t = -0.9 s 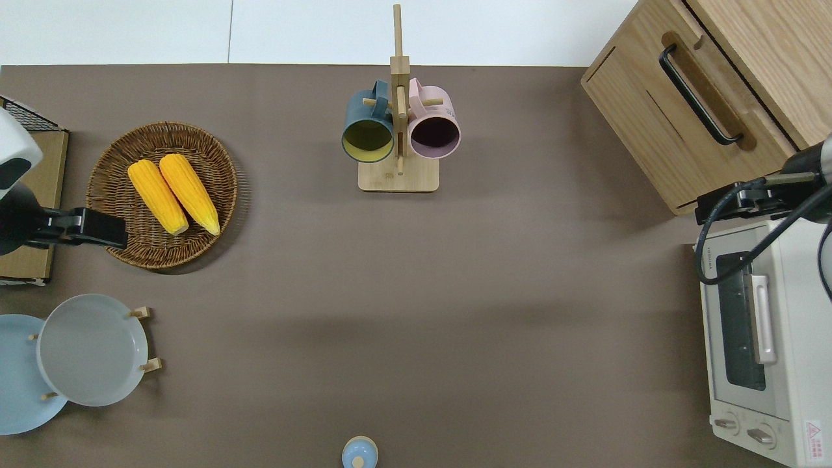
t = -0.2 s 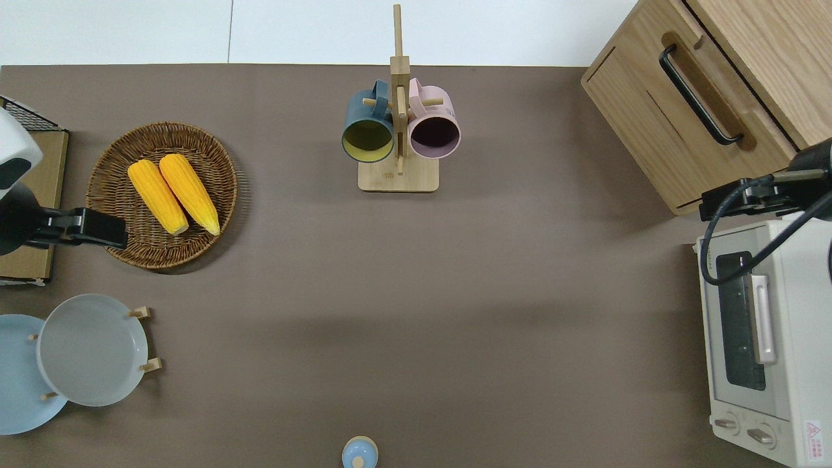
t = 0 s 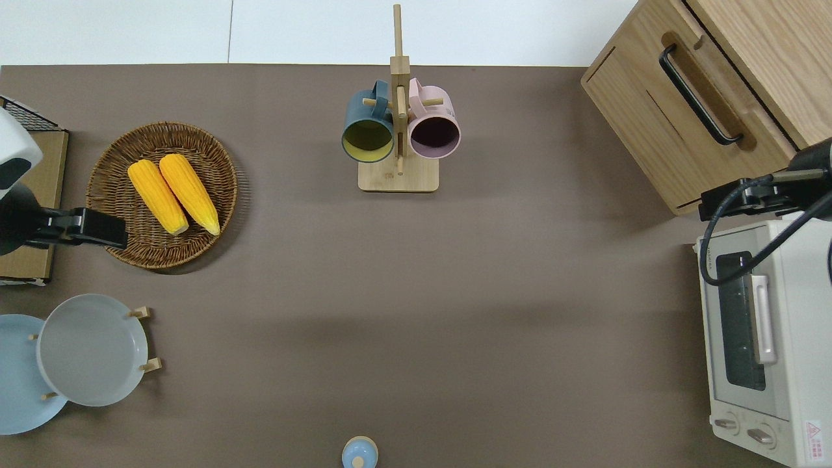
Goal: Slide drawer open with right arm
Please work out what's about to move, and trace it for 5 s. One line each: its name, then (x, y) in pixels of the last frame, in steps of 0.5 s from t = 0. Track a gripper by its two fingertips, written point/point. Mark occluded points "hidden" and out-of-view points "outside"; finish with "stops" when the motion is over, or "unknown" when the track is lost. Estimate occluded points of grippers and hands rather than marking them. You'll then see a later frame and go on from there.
wooden drawer with black handle: (793, 47) (793, 47) (793, 47) (793, 47) (793, 47) (793, 47) (793, 47) (793, 47) (793, 47) (793, 47) (758, 65)
right gripper: (702, 198)/(702, 214) (697, 196)/(700, 211) (668, 186)/(675, 202) (682, 149)/(689, 163) (705, 107)/(713, 120) (689, 100)/(696, 111) (702, 93)/(708, 104) (711, 81)/(717, 91) (702, 85)/(709, 94) (697, 87)/(703, 95) (660, 106)/(667, 113)

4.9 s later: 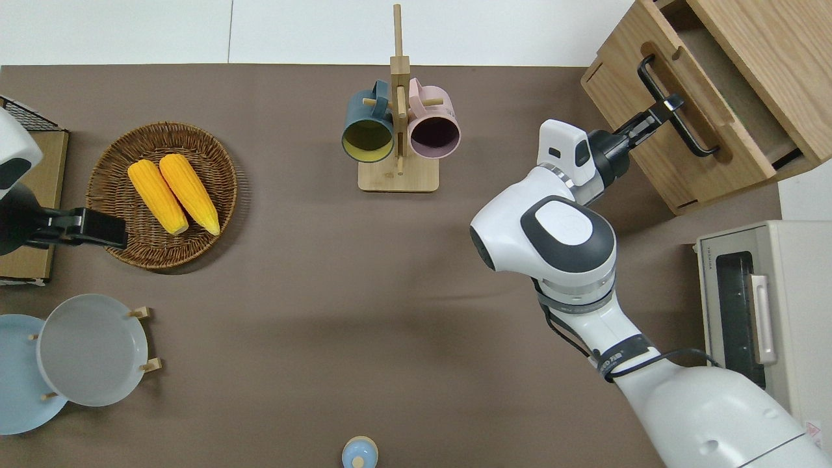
wooden drawer with black handle: (772, 57) (721, 86) (670, 116) (653, 126) stops
right gripper: (675, 97)/(681, 105) (620, 128)/(627, 136) (566, 158)/(573, 166) (549, 166)/(556, 175) (548, 163)/(554, 173) (551, 163)/(558, 174) (578, 180)/(583, 193) (604, 197)/(609, 211) (612, 210)/(615, 226) (616, 210)/(617, 226) (634, 204)/(636, 220)

